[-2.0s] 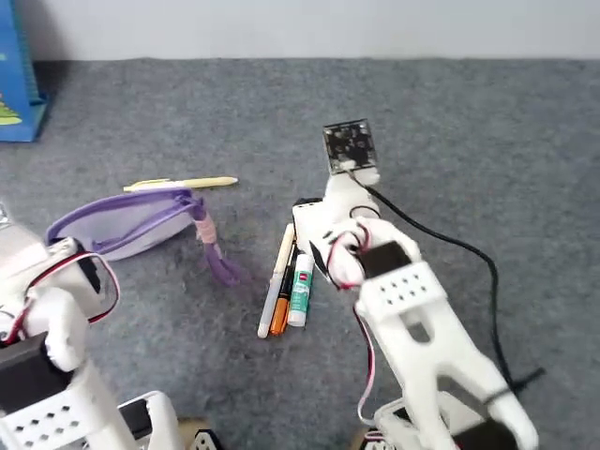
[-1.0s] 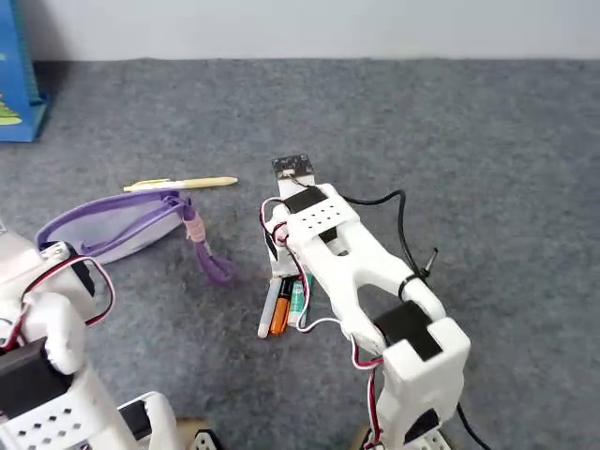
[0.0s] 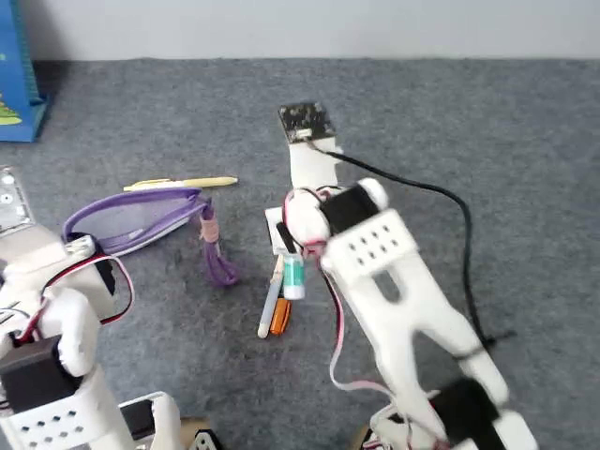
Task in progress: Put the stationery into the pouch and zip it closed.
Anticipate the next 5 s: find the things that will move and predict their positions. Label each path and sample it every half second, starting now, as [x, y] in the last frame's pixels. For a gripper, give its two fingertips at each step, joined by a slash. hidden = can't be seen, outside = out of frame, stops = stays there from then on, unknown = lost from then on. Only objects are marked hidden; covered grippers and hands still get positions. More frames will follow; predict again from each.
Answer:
green and white glue stick: [292, 259] [243, 197] [208, 194] [173, 191] [149, 213] [140, 227] stops
cream and pale blue pen: [277, 280] [277, 280] [277, 280] [277, 280] [277, 280] [277, 280] [277, 280] [277, 280] [282, 283] [290, 292] [283, 242]
orange and black marker: [288, 279] [288, 279] [288, 279] [288, 279] [288, 279] [288, 279] [288, 279] [288, 279] [294, 281] [301, 293] [300, 287]
right gripper: [281, 244]/[303, 242] [226, 172]/[260, 161] [192, 172]/[224, 159] [157, 171]/[189, 156] [148, 177]/[186, 155] [215, 198]/[251, 186] [277, 226]/[306, 228] [271, 254]/[299, 254] [278, 261]/[295, 261] [283, 259]/[295, 259] [273, 214]/[288, 212]

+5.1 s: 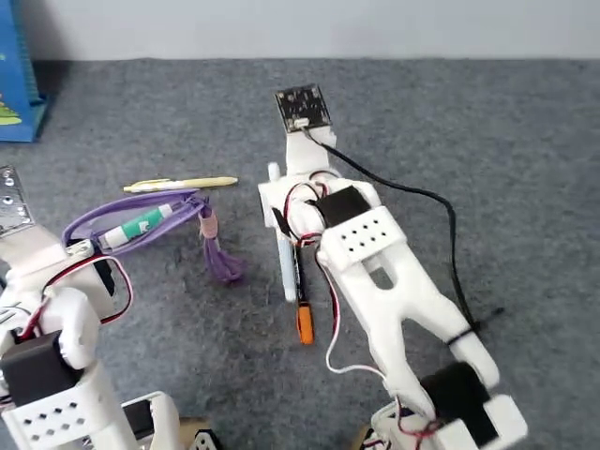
cream and pale blue pen: [282, 233] [257, 184] [230, 170] [201, 181] [173, 191] [155, 211] [153, 224] stops
orange and black marker: [300, 286] [300, 286] [300, 286] [300, 286] [300, 286] [300, 286] [300, 286] [300, 286] [300, 286] [299, 283] [295, 271]
right gripper: [271, 205]/[286, 202] [245, 150]/[263, 144] [218, 140]/[238, 131] [192, 160]/[212, 149] [165, 180]/[185, 166] [151, 210]/[168, 182] [191, 234]/[220, 198] [283, 262]/[314, 253] [287, 267]/[312, 262] [288, 268]/[307, 265] [280, 251]/[296, 247]

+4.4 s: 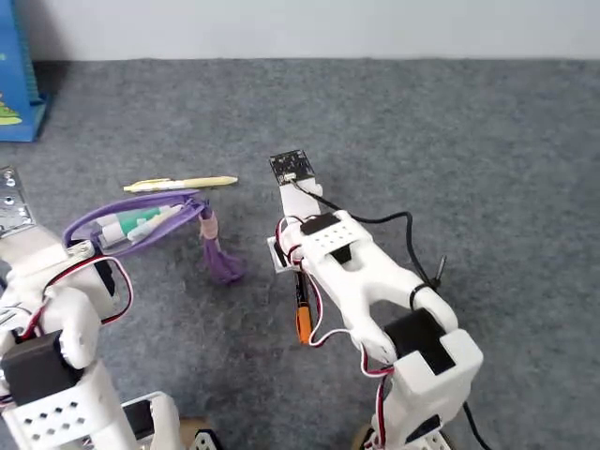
purple mesh zipper pouch: [134, 223] [134, 224] [134, 224] [135, 225] [135, 227] [136, 230] [136, 233] [135, 229] [132, 228] [119, 226] [106, 225]
green and white glue stick: [134, 223] [134, 224] [134, 224] [134, 225] [134, 226] [134, 227] [134, 228] [133, 226] [130, 224] [124, 222] [119, 219]
cream and pale blue pen: [153, 224] [153, 224] [154, 224] [155, 224] [155, 226] [155, 229] [155, 231] [154, 227] [151, 226] [142, 223] [134, 221]
orange and black marker: [300, 286] [296, 273] [292, 261] [235, 200] [205, 187] [181, 186] [165, 179] [155, 172] [141, 188] [134, 203] [127, 219]
left gripper: [67, 242]/[75, 240] [67, 242]/[75, 240] [67, 243]/[76, 241] [68, 244]/[77, 242] [68, 244]/[77, 242] [68, 244]/[77, 242] [68, 244]/[77, 242] [67, 243]/[76, 241] [65, 243]/[73, 242] [50, 247]/[58, 245] [35, 250]/[43, 249]
right gripper: [290, 272]/[309, 269] [282, 255]/[299, 250] [274, 237]/[288, 232] [219, 167]/[236, 159] [192, 156]/[210, 146] [172, 160]/[191, 149] [155, 151]/[172, 139] [145, 149]/[161, 137] [141, 169]/[157, 157] [185, 185]/[203, 172] [229, 200]/[250, 188]

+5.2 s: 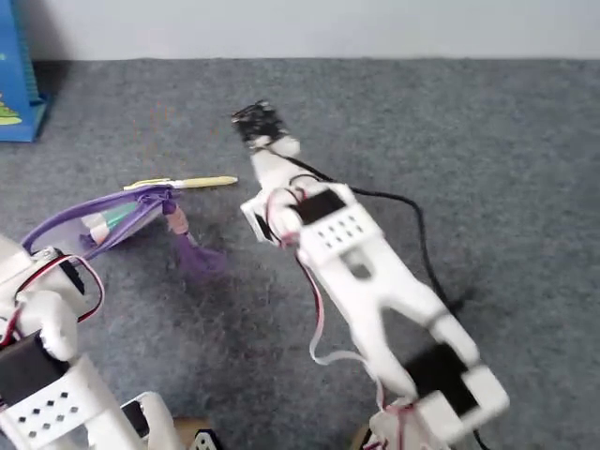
yellow ballpoint pen: [181, 184] [181, 184] [181, 184] [179, 186] [179, 186] [179, 187] [177, 185] [180, 186] [183, 191] [184, 193] [188, 197]
right gripper: [247, 206]/[269, 194] [231, 203]/[250, 187] [215, 199]/[230, 180] [208, 194]/[219, 177] [207, 191]/[216, 176] [200, 194]/[211, 176] [196, 199]/[210, 178] [199, 202]/[210, 184] [200, 207]/[211, 189] [199, 207]/[210, 191] [202, 210]/[211, 196]

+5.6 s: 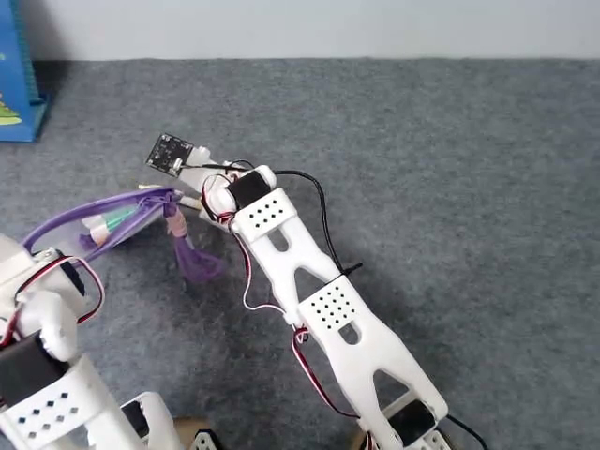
purple mesh zipper pouch: [100, 224] [100, 224] [100, 224] [100, 224] [100, 224] [100, 224] [100, 224] [100, 224] [109, 224] [120, 224] [152, 232]
green and white glue stick: [115, 218] [115, 218] [115, 218] [115, 218] [115, 218] [115, 218] [115, 218] [115, 218] [120, 219] [125, 219] [151, 225]
cream and pale blue pen: [129, 221] [129, 221] [129, 221] [129, 221] [129, 221] [129, 221] [129, 221] [129, 221] [133, 222] [137, 222] [165, 231]
orange and black marker: [123, 226] [123, 226] [123, 226] [123, 226] [123, 226] [123, 226] [123, 226] [123, 226] [126, 228] [130, 230] [157, 237]
yellow ballpoint pen: [192, 202] [190, 210] [207, 209] [244, 200] [277, 186] [315, 222] [328, 280] [340, 303] [338, 303] [332, 299] [333, 285]
left gripper: [29, 251]/[37, 250] [29, 251]/[37, 250] [29, 251]/[37, 250] [29, 251]/[37, 250] [29, 251]/[37, 250] [29, 251]/[37, 250] [29, 251]/[37, 250] [29, 251]/[37, 250] [38, 247]/[47, 246] [49, 242]/[58, 240] [81, 237]/[90, 236]
right gripper: [206, 214]/[213, 202] [205, 220]/[211, 209] [221, 219]/[227, 208] [253, 212]/[260, 202] [282, 199]/[291, 190] [319, 235]/[328, 225] [335, 289]/[349, 274] [310, 298]/[335, 279] [307, 296]/[328, 280] [311, 294]/[325, 282] [316, 280]/[335, 270]

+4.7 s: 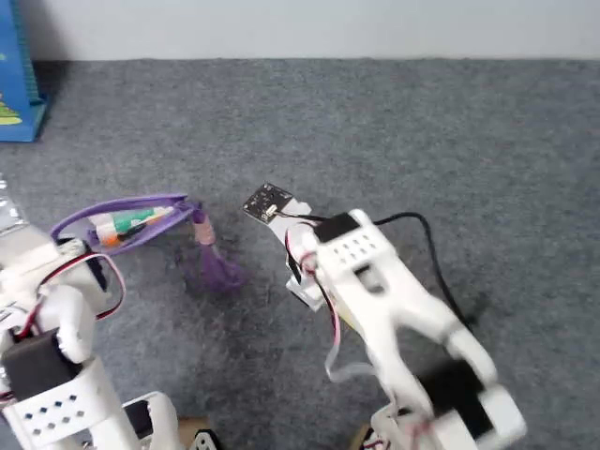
purple mesh zipper pouch: [125, 224] [171, 238] [217, 251] [235, 256] [233, 255] stops
green and white glue stick: [127, 219] [167, 229] [207, 238] [223, 242] [222, 242] [220, 242] stops
cream and pale blue pen: [139, 222] [183, 237] [228, 251] [245, 257] [244, 256] [241, 255] stops
orange and black marker: [132, 231] [174, 242] [216, 253] [232, 258] [232, 258] [229, 257] stops
yellow ballpoint pen: [330, 298] [335, 275] [340, 253] [302, 230] [234, 206] [238, 225] [242, 243] [246, 258] [246, 259] [243, 261] [238, 263]
left gripper: [53, 240]/[63, 238] [100, 236]/[109, 235] [146, 231]/[155, 233] [165, 230]/[173, 232] [165, 230]/[173, 232] [162, 229]/[171, 231] stops
right gripper: [313, 292]/[323, 282] [318, 272]/[343, 261] [322, 252]/[363, 240] [286, 229]/[325, 216] [222, 205]/[249, 191] [242, 215]/[262, 205] [262, 225]/[275, 219] [272, 234]/[284, 226] [241, 235]/[278, 206] [238, 245]/[266, 223] [242, 256]/[254, 249]

